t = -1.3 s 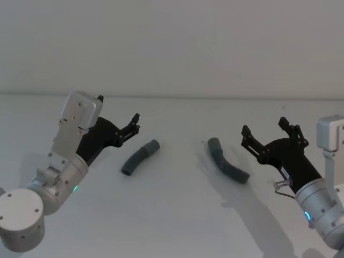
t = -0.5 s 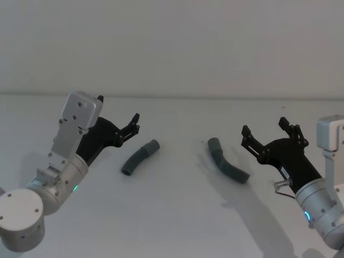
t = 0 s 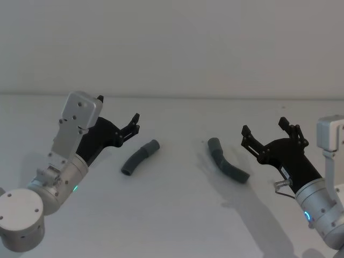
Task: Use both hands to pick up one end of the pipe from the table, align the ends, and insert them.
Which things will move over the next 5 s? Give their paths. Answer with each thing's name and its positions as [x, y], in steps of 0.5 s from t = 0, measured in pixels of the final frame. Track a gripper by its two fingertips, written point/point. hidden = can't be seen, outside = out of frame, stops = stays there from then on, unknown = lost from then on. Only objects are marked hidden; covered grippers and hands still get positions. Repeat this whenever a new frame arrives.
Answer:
robot's left gripper: [103, 98]/[137, 117] [103, 98]/[137, 117] [105, 100]/[138, 118] [114, 107]/[143, 126] [126, 113]/[153, 133] [127, 122]/[154, 140] [125, 130]/[153, 148] [129, 134]/[155, 151] [129, 136]/[155, 153] [129, 139]/[155, 155] [128, 141]/[153, 158]
robot's right gripper: [246, 126]/[282, 118] [246, 126]/[282, 118] [239, 126]/[275, 115] [229, 125]/[264, 112] [225, 129]/[258, 115] [219, 139]/[251, 124] [213, 144]/[243, 130] [209, 151]/[239, 136] [208, 157]/[238, 142] [207, 161]/[236, 146] [206, 163]/[235, 148]

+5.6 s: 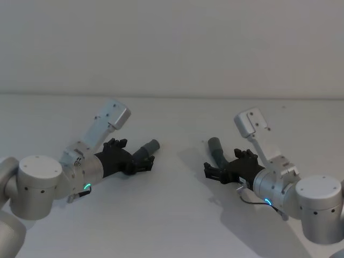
grey pipe with white connector: [141, 156] [141, 156] [141, 156] [139, 153] [139, 152] [140, 145] [146, 131] [156, 124] [166, 117] [171, 115] [172, 115]
grey pipe with wide socket: [226, 162] [226, 162] [226, 162] [225, 162] [223, 161] [224, 154] [228, 138] [231, 124] [234, 111] [240, 110] [250, 117]
robot's left gripper: [127, 142]/[152, 160] [126, 143]/[151, 160] [127, 144]/[149, 159] [133, 148]/[143, 155] [133, 148]/[141, 154] [134, 142]/[142, 148] [141, 126]/[148, 134] [155, 113]/[159, 124] [167, 108]/[168, 120] [170, 108]/[170, 121] [171, 109]/[170, 121]
robot's right gripper: [206, 165]/[235, 150] [206, 166]/[235, 151] [208, 164]/[232, 153] [215, 161]/[225, 156] [219, 160]/[223, 158] [220, 153]/[223, 151] [227, 135]/[230, 133] [233, 119]/[236, 116] [235, 108]/[239, 104] [238, 110]/[241, 107] [251, 118]/[253, 114]

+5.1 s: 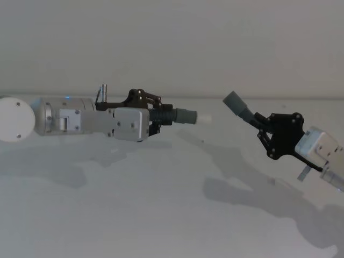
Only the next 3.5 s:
grey pipe with wide socket: [252, 118] [251, 131] [249, 139] [245, 135] [243, 133] [241, 130] [239, 128] [238, 127]
robot's right gripper: [253, 119]/[255, 115] [253, 132]/[255, 128] [250, 141]/[251, 136] [246, 137]/[247, 133] [244, 135]/[245, 131] [242, 133]/[243, 129] [240, 130]/[241, 126] [237, 130]/[238, 125]

